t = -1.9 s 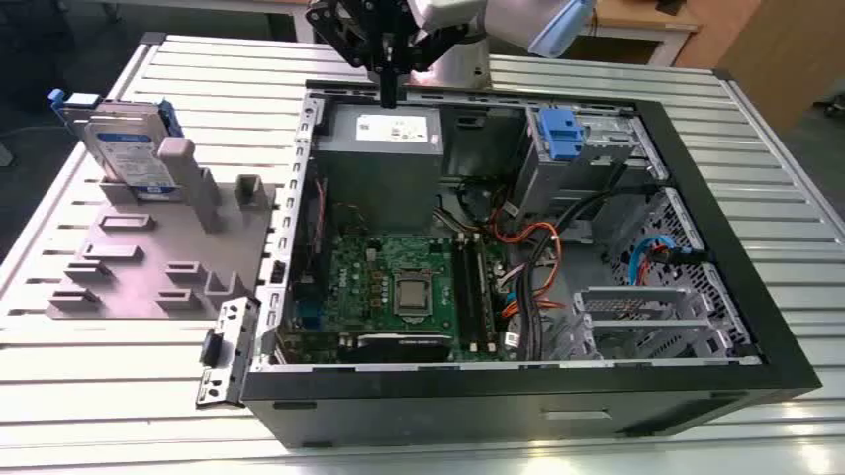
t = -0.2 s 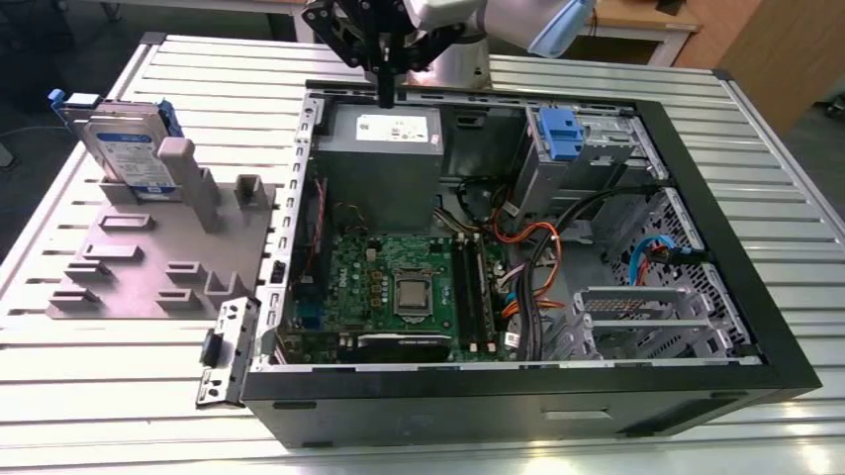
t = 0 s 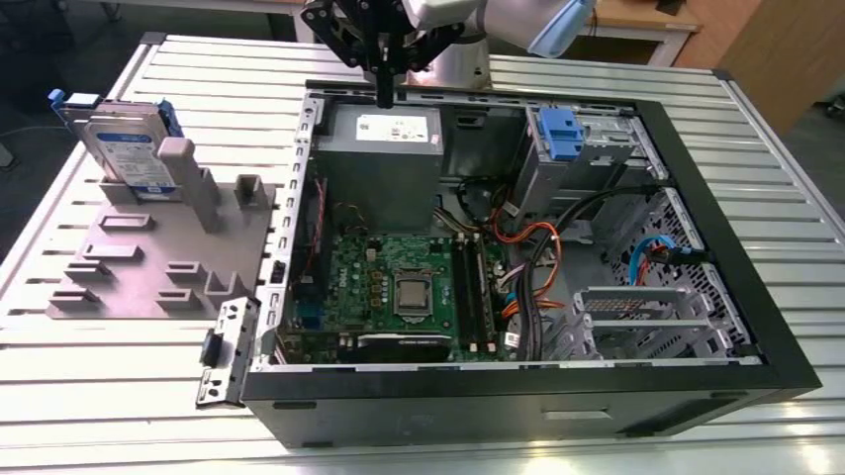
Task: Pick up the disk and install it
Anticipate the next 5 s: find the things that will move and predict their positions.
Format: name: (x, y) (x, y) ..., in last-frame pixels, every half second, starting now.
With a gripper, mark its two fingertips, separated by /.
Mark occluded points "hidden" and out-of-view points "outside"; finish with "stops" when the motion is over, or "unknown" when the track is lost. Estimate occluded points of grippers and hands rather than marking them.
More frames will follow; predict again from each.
gripper: (391, 105)/(390, 105) (390, 104)/(390, 104) (389, 102)/(388, 102) (378, 102)/(377, 102) (377, 102)/(376, 102) (377, 102)/(376, 102) (377, 102)/(376, 102) (373, 102)/(372, 102) stops

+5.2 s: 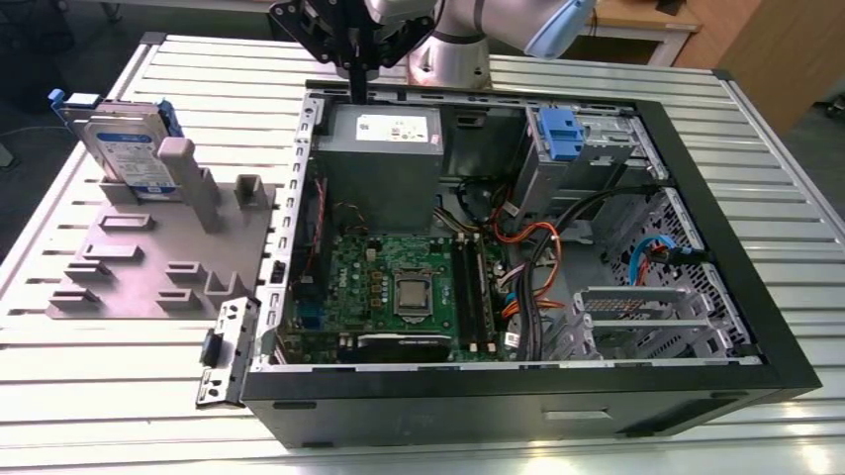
gripper: (366, 101)/(365, 101) (366, 101)/(365, 101) (365, 101)/(364, 101) (360, 101)/(359, 101) (355, 101)/(354, 101) (354, 101)/(354, 101) (354, 101)/(354, 101) (351, 99)/(350, 99) (339, 98)/(338, 98) stops

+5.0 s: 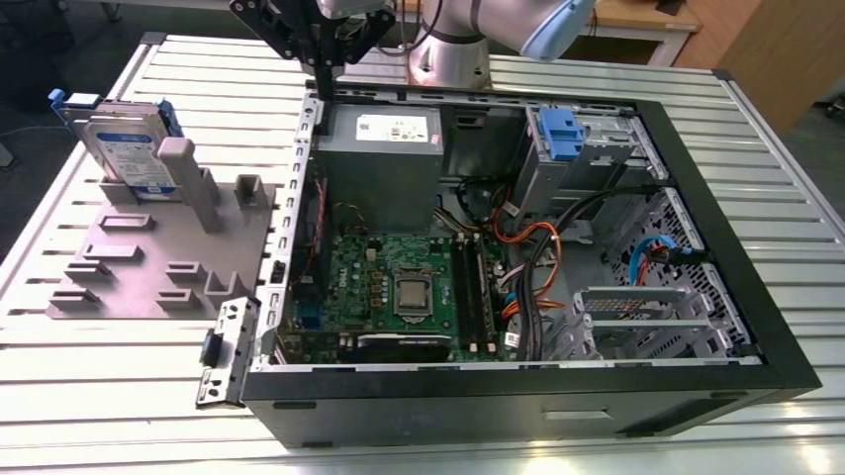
gripper: (334, 98)/(333, 98) (332, 98)/(331, 98) (331, 98)/(331, 98) (328, 98)/(328, 98) (325, 98)/(324, 98) (323, 98)/(323, 98) (321, 98)/(320, 98) (319, 98)/(318, 98) (317, 98)/(316, 98) stops

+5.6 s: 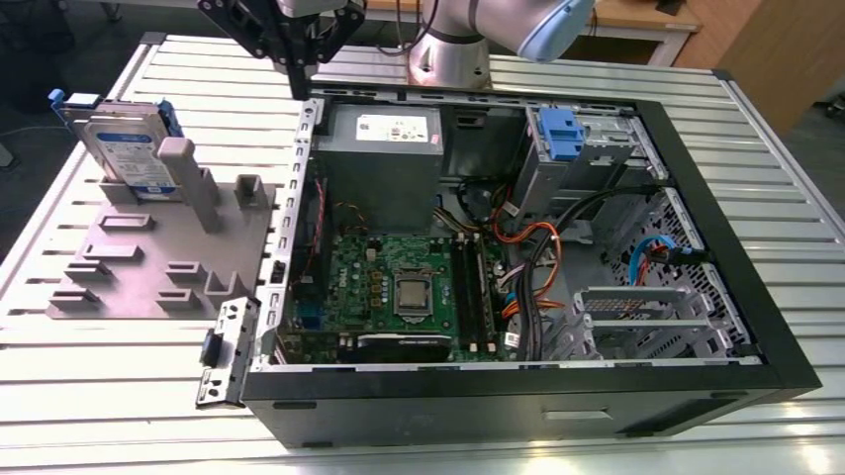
gripper: (309, 97)/(309, 97) (308, 97)/(308, 97) (307, 97)/(307, 97) (304, 97)/(303, 97) (303, 97)/(302, 97) (301, 97)/(300, 97) (301, 97)/(300, 97) (301, 97)/(300, 97) (298, 97)/(297, 97) (289, 97)/(289, 97) (282, 97)/(281, 97)

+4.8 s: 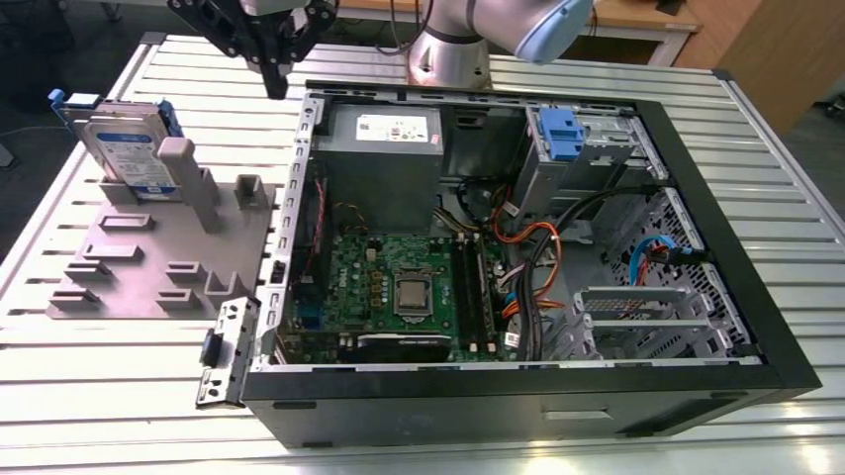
gripper: (285, 97)/(285, 97) (276, 96)/(275, 96) (270, 97)/(270, 97) (270, 97)/(269, 97) (268, 96)/(268, 96) (266, 96)/(266, 96) (265, 97)/(264, 97) stops

